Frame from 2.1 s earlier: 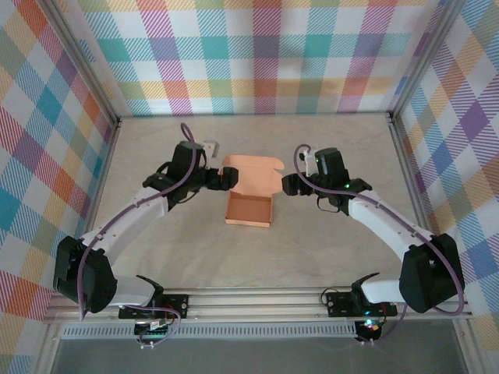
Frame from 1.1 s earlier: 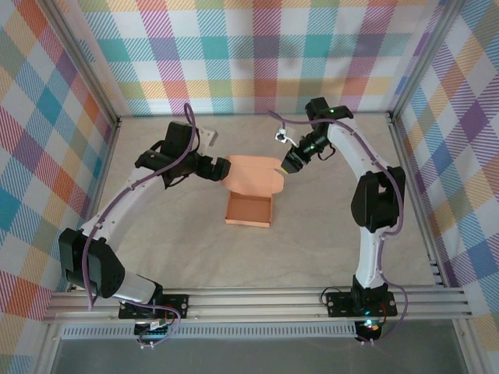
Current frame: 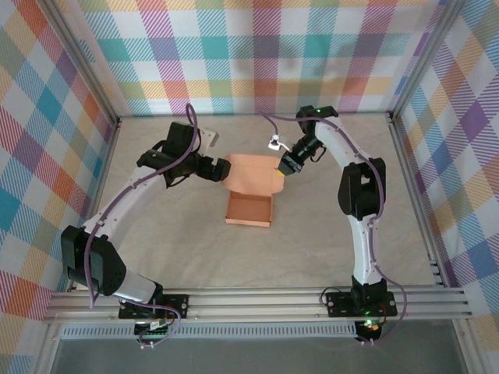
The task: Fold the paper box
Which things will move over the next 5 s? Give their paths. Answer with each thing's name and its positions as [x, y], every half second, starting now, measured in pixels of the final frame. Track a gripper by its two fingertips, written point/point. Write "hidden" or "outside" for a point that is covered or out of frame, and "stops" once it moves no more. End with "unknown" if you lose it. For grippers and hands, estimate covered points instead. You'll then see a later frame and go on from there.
orange paper box: [251, 190] [251, 189] [249, 190] [248, 193] [248, 193] [247, 194] [247, 191] [252, 177] [254, 164] stops
robot's left gripper: [199, 157]/[225, 167] [198, 158]/[222, 167] [213, 159]/[226, 170] [217, 172]/[221, 176] [216, 174]/[219, 177] [216, 174]/[219, 178] [218, 178]/[218, 178] [225, 168]/[225, 168] [231, 154]/[231, 154] [238, 153]/[238, 153] [240, 156]/[240, 156]
robot's right gripper: [278, 175]/[279, 174] [278, 175]/[278, 175] [276, 175]/[276, 175] [275, 178]/[275, 178] [275, 178]/[275, 178] [275, 179]/[275, 179] [275, 180]/[275, 179] [277, 158]/[277, 158] [278, 152]/[278, 152] [279, 151]/[279, 151] [279, 156]/[280, 156]

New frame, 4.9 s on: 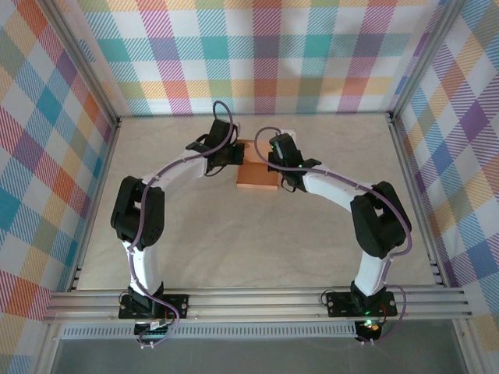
orange paper box: [257, 165] [259, 168] [258, 173] [259, 177] [260, 179] [263, 181] stops
robot's left gripper: [239, 154]/[239, 154] [241, 157]/[241, 157] [240, 164]/[240, 164] [240, 170]/[240, 170] [240, 178]/[240, 178] [240, 181]/[240, 181] [236, 185]/[241, 186] [220, 189]/[239, 194] [227, 166]/[242, 166] [232, 184]/[246, 182] [234, 184]/[244, 182]
robot's right gripper: [278, 155]/[279, 155] [280, 159]/[280, 159] [278, 165]/[278, 165] [279, 171]/[279, 171] [275, 178]/[280, 177] [269, 167]/[292, 163] [280, 160]/[300, 167] [274, 177]/[293, 185] [274, 181]/[288, 186] stops

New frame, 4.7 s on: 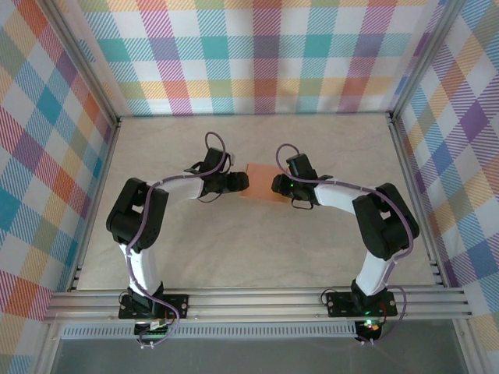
orange paper box: [264, 183] [264, 184] [264, 185] [263, 184] [262, 184] [262, 182] [263, 179] [265, 176] [269, 173] stops
robot's left gripper: [232, 185]/[245, 182] [234, 184]/[244, 182] [238, 183]/[244, 180] [237, 183]/[243, 179] [237, 182]/[242, 178] [236, 182]/[241, 178] [233, 183]/[241, 178] [217, 178]/[229, 175] [220, 174]/[240, 187] [236, 178]/[249, 197] [240, 167]/[250, 182]
robot's right gripper: [277, 185]/[288, 189] [280, 183]/[292, 190] [280, 178]/[290, 187] [282, 180]/[293, 191] [277, 178]/[287, 188] [276, 177]/[283, 185] [277, 176]/[282, 182] [280, 175]/[284, 181] [287, 170]/[291, 176] [285, 170]/[288, 177] [283, 169]/[286, 176]

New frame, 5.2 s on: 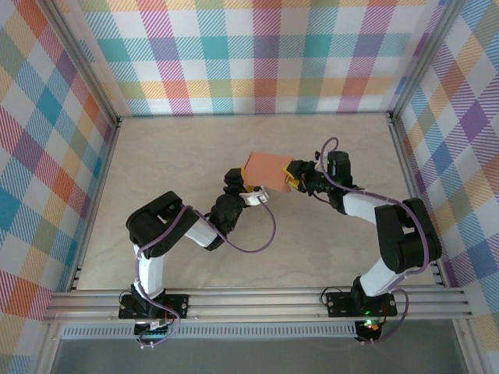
orange paper box: [268, 171] [269, 171] [265, 171] [257, 172] [248, 175] [251, 178] [254, 182] stops
robot's left gripper: [242, 167]/[251, 181] [244, 169]/[250, 179] [245, 171]/[250, 179] [242, 175]/[247, 185] [240, 182]/[245, 193] [235, 181]/[242, 191] [235, 187]/[241, 196] stops
robot's right gripper: [284, 169]/[286, 176] [284, 169]/[287, 176] [284, 168]/[287, 176] [287, 167]/[294, 180] [294, 171]/[305, 181] [293, 168]/[306, 174] [280, 165]/[291, 157] [276, 161]/[278, 157] [275, 164]/[275, 164] stops

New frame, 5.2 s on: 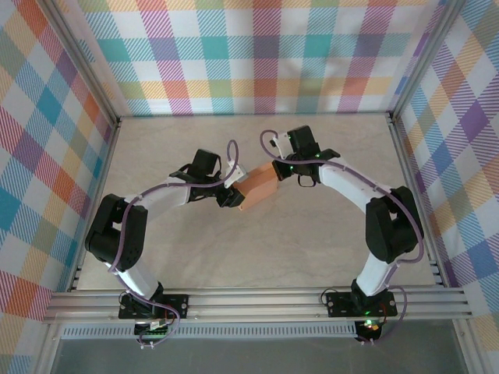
robot's left gripper: [238, 188]/[244, 197] [237, 188]/[243, 196] [237, 188]/[243, 196] [233, 185]/[244, 198] [229, 180]/[243, 194] [218, 173]/[237, 181] [223, 178]/[234, 182] [226, 178]/[231, 179] [229, 178]/[230, 178] stops

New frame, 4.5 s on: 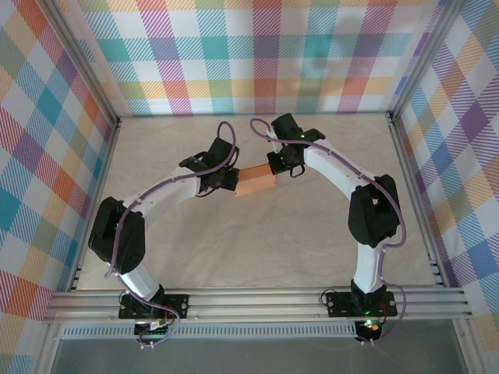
robot's right gripper: [276, 166]/[276, 166] [276, 166]/[276, 166] [278, 166]/[278, 166] [277, 166]/[278, 166] [279, 166]/[279, 166] [279, 165]/[279, 165] [280, 165]/[280, 165] [280, 165]/[280, 165] [278, 167]/[278, 167] [271, 170]/[283, 165] [266, 157]/[283, 155]

